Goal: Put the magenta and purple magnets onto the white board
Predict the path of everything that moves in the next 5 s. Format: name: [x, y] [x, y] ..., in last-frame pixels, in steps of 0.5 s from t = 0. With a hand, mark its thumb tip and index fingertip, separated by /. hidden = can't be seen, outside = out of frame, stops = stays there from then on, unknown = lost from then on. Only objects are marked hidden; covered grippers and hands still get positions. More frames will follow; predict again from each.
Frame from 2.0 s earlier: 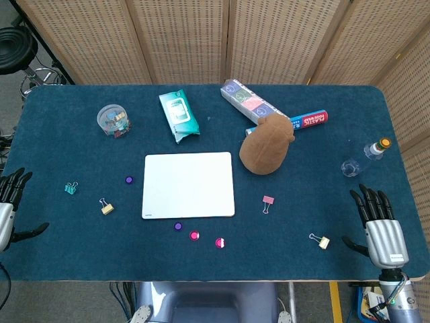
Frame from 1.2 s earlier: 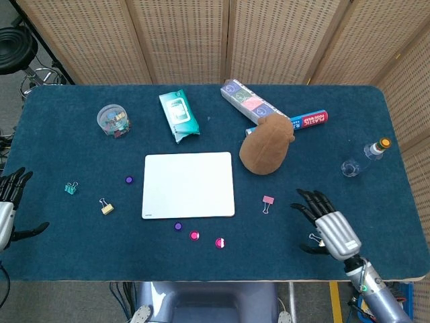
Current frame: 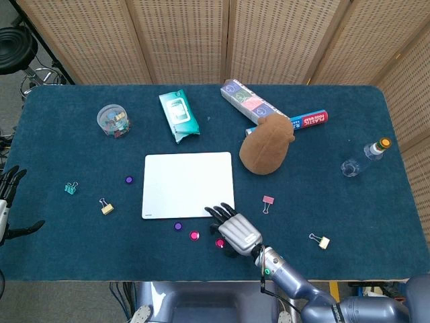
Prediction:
magenta round magnet: [220, 243] [220, 243] [220, 243] [220, 243] [219, 239] [216, 219] [215, 209] [212, 205] [210, 201] stops
left robot hand: [44, 221]/[26, 170] [43, 221]/[24, 170] [43, 221]/[24, 170] [43, 221]/[23, 170] [43, 221]/[23, 170] [43, 221]/[25, 170] [42, 220]/[23, 170] [40, 220]/[21, 169] [44, 221]/[26, 170] [65, 226]/[59, 176] [108, 237]/[124, 190]
right robot hand: [225, 252]/[212, 233] [229, 252]/[218, 233] [227, 251]/[217, 235] [224, 250]/[217, 237] [222, 245]/[216, 234] [218, 225]/[215, 213] [216, 215]/[214, 203] [213, 211]/[211, 199] [223, 209]/[216, 190] [267, 214]/[257, 189] [326, 231]/[324, 203]

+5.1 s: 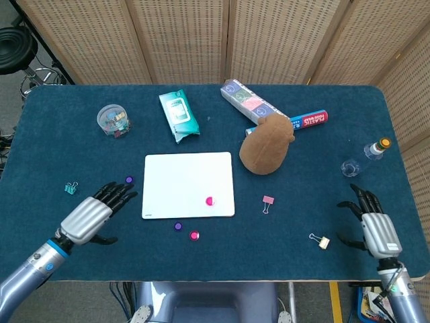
magenta round magnet: [194, 236] [194, 236] [194, 236] [194, 236] [194, 236] [194, 236] [194, 236] [192, 237] [190, 230] [187, 213] [187, 200]
left robot hand: [117, 239]/[137, 193] [151, 243]/[175, 212] [173, 247]/[193, 222] [181, 245]/[198, 226] [185, 245]/[200, 227] [189, 245]/[203, 228] [190, 243]/[202, 230] [190, 242]/[198, 232] [188, 236]/[195, 226] [185, 219]/[192, 209] [187, 206]/[191, 195]
right robot hand: [337, 235]/[337, 205] [348, 235]/[349, 207] [347, 235]/[349, 207] [347, 235]/[349, 207] [348, 234]/[349, 207] [350, 233]/[351, 207] [351, 233]/[352, 206] [351, 233]/[354, 206] [351, 232]/[354, 206] stops

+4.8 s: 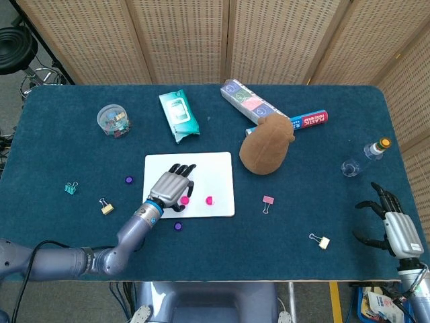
magenta round magnet: [185, 201] [191, 199] [188, 200] [191, 196] stops
left robot hand: [184, 207]/[189, 196] [191, 205]/[195, 194] [188, 207]/[192, 196] [182, 202]/[190, 184] [161, 199]/[171, 173] [129, 196]/[137, 165] [124, 191]/[131, 168] [128, 188]/[133, 172] [129, 187]/[132, 174] stops

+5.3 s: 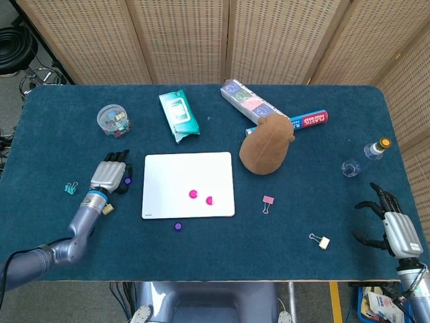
purple round magnet: [128, 181] [126, 180] [144, 189] [158, 203] [161, 203] [164, 203] stops
left robot hand: [128, 186]/[130, 177] [126, 186]/[129, 176] [142, 195]/[147, 184] [156, 209]/[162, 199] [159, 209]/[165, 199] [163, 209]/[168, 199] [164, 210]/[173, 199] [164, 213]/[177, 199] [163, 229]/[178, 217] [168, 233]/[182, 222] [171, 232]/[184, 221]

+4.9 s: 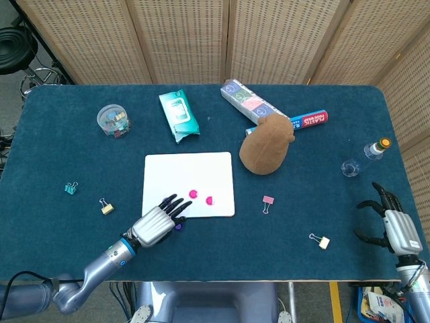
purple round magnet: [178, 227] [178, 227] [178, 227] hidden hidden hidden [168, 203] [159, 194] [155, 191] stops
left robot hand: [171, 232]/[184, 221] [172, 231]/[184, 221] [173, 231]/[184, 221] [175, 230]/[184, 224] [174, 229]/[183, 223] [172, 227]/[181, 221] [166, 212]/[175, 204] [157, 199]/[164, 191] [154, 197]/[160, 189] stops

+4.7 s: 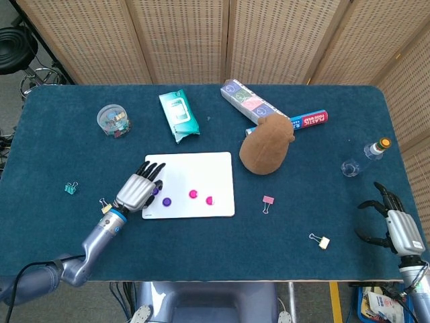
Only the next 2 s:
left robot hand: [154, 196]/[160, 188] [152, 196]/[161, 184] [139, 196]/[149, 172] [97, 206]/[96, 165] [60, 223]/[46, 176]
right robot hand: [355, 229]/[358, 207] [356, 229]/[358, 207] [356, 231]/[358, 205] [355, 234]/[362, 197] [355, 236]/[368, 186]

